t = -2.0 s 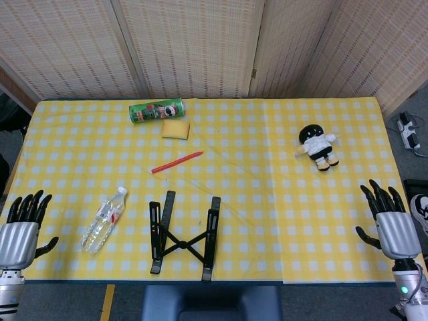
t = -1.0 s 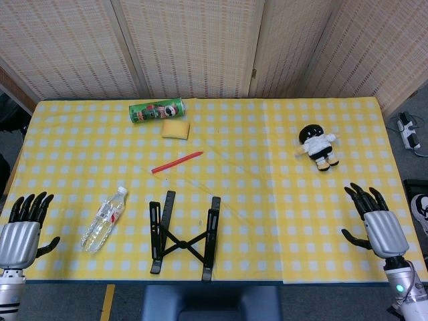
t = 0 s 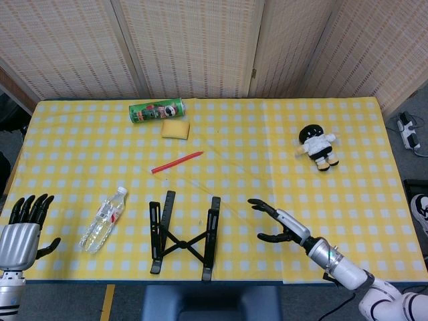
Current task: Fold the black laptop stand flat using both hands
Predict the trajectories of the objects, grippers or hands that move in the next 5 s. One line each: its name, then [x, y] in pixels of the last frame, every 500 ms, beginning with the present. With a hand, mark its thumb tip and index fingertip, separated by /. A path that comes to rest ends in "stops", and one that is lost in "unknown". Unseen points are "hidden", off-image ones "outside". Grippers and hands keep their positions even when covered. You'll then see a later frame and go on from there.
black folding laptop stand: [185, 235] [185, 235] [183, 239] [183, 244] [185, 246] [185, 245] [187, 246] [189, 248] stops
left robot hand: [60, 238]/[53, 196] [59, 239]/[53, 197] [63, 238]/[58, 197] [69, 240]/[65, 199] [69, 242]/[65, 201] [70, 243]/[67, 202] [71, 244]/[68, 203] [73, 245]/[71, 204] [83, 246]/[83, 207] [110, 253]/[120, 220] [135, 266]/[147, 241]
right robot hand: [257, 235]/[248, 201] [215, 231]/[202, 206] [208, 249]/[184, 221] [209, 284]/[176, 255] [213, 291]/[179, 261] [215, 280]/[188, 250] [217, 273]/[192, 251] [216, 276]/[191, 256] [218, 279]/[191, 253] [219, 275]/[191, 238] [221, 269]/[196, 232]

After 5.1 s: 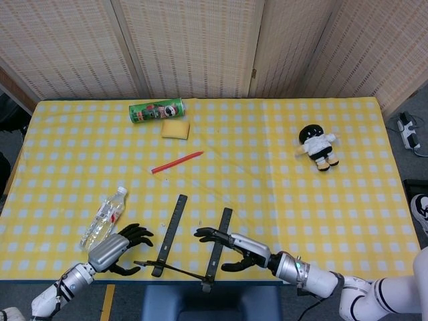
left robot hand: [140, 268]/[152, 245] [149, 265]/[157, 253] [151, 265]/[158, 258] [153, 264]/[157, 259] [152, 263]/[156, 257] [150, 261]/[158, 249] [149, 260]/[161, 237] [149, 260]/[160, 243] [149, 260]/[157, 250] stops
right robot hand: [221, 267]/[197, 231] [225, 264]/[201, 228] [227, 263]/[203, 227] [228, 263]/[204, 227] [228, 263]/[204, 228] [227, 271]/[205, 232] [231, 285]/[205, 241] [226, 291]/[196, 247] [212, 284]/[187, 242] [210, 276]/[186, 237] [215, 274]/[189, 235]

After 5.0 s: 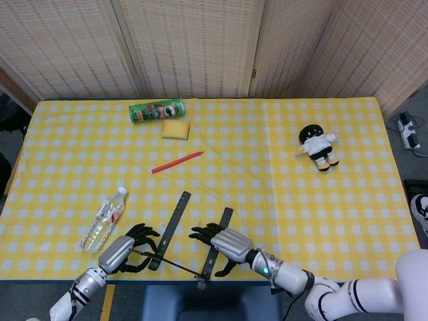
left robot hand: [149, 258]/[155, 251] [150, 258]/[156, 252] [150, 259]/[157, 252] [151, 257]/[162, 234] [152, 256]/[163, 230] [152, 255]/[162, 229] [149, 254]/[155, 223] [147, 245]/[158, 213] [152, 228]/[168, 200] [156, 221]/[175, 191] [152, 220]/[170, 188]
right robot hand: [215, 274]/[189, 235] [206, 275]/[181, 238] [203, 277]/[179, 241] [216, 279]/[188, 239] [213, 283]/[185, 239] [203, 283]/[177, 236] [215, 263]/[196, 215] [249, 243]/[241, 195] [245, 250]/[228, 222] [235, 247]/[222, 233] [233, 235]/[218, 219]

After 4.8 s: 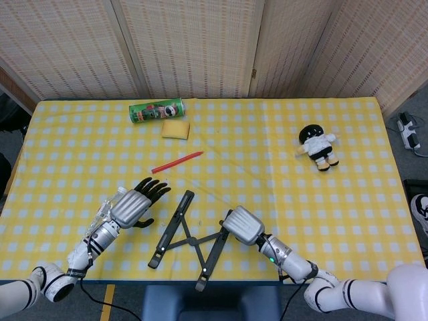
black folding laptop stand: [192, 240] [190, 238] [185, 233] [182, 235] stops
left robot hand: [153, 220]/[171, 189] [151, 219]/[168, 187] [149, 217]/[165, 185] [153, 210]/[172, 181] [156, 210]/[180, 181] [155, 209]/[180, 182] [156, 211]/[181, 183] [159, 214]/[183, 185] [162, 216]/[185, 186] [160, 215]/[182, 183] [150, 212]/[169, 177]
right robot hand: [235, 238]/[221, 223] [228, 230]/[214, 214] [219, 219]/[204, 201] [213, 227]/[195, 210] [211, 239]/[195, 223] [210, 243]/[194, 229] [205, 248]/[189, 233] [199, 247]/[184, 233] [196, 248]/[181, 233] [190, 248]/[174, 237] [179, 249]/[163, 242]

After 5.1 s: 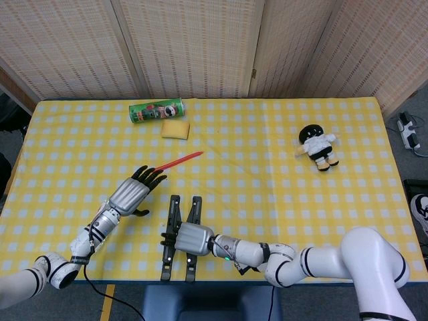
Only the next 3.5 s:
left robot hand: [148, 211]/[167, 177] [143, 211]/[159, 174] [141, 211]/[156, 174] [141, 211]/[156, 174] [142, 210]/[157, 173] [136, 210]/[149, 172] [103, 221]/[107, 182] [69, 232]/[64, 191]
right robot hand: [177, 249]/[160, 243] [174, 251]/[158, 246] [172, 253]/[156, 249] [181, 255]/[162, 251] [183, 253]/[163, 247] [193, 248]/[173, 235] [264, 245]/[253, 218] [334, 241]/[333, 200]

